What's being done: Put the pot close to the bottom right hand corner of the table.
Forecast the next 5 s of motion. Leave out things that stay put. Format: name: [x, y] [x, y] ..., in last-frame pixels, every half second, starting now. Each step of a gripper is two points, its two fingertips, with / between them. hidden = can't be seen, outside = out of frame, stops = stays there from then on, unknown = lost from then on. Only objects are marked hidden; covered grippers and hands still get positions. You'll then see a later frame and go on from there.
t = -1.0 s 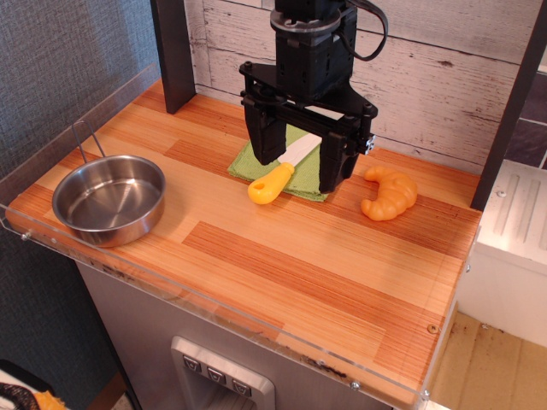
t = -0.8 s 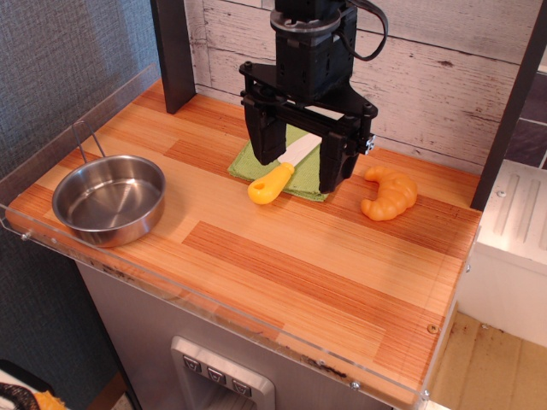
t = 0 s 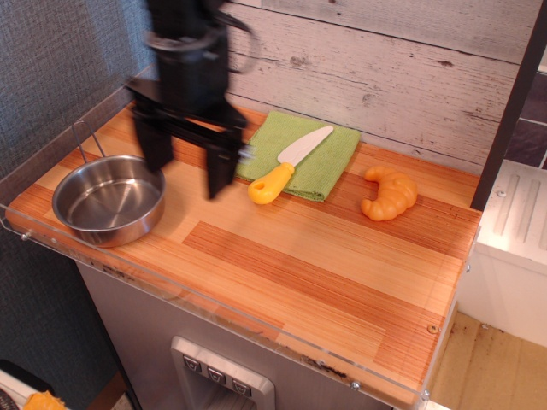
small steel pot with wire handle: [109, 199] [109, 199] [109, 199] [108, 200] [103, 203] [154, 171] [270, 165] [309, 233] [307, 267] stops
black robot gripper: [156, 170]/[214, 197] [111, 195]/[164, 225] [106, 226]/[158, 250] [119, 229]/[154, 251] [137, 230]/[150, 239] [186, 199]/[199, 208] [311, 204]/[323, 213] [356, 271]/[370, 282] [349, 303]/[364, 313] [328, 282]/[370, 301] [291, 192]/[373, 216]

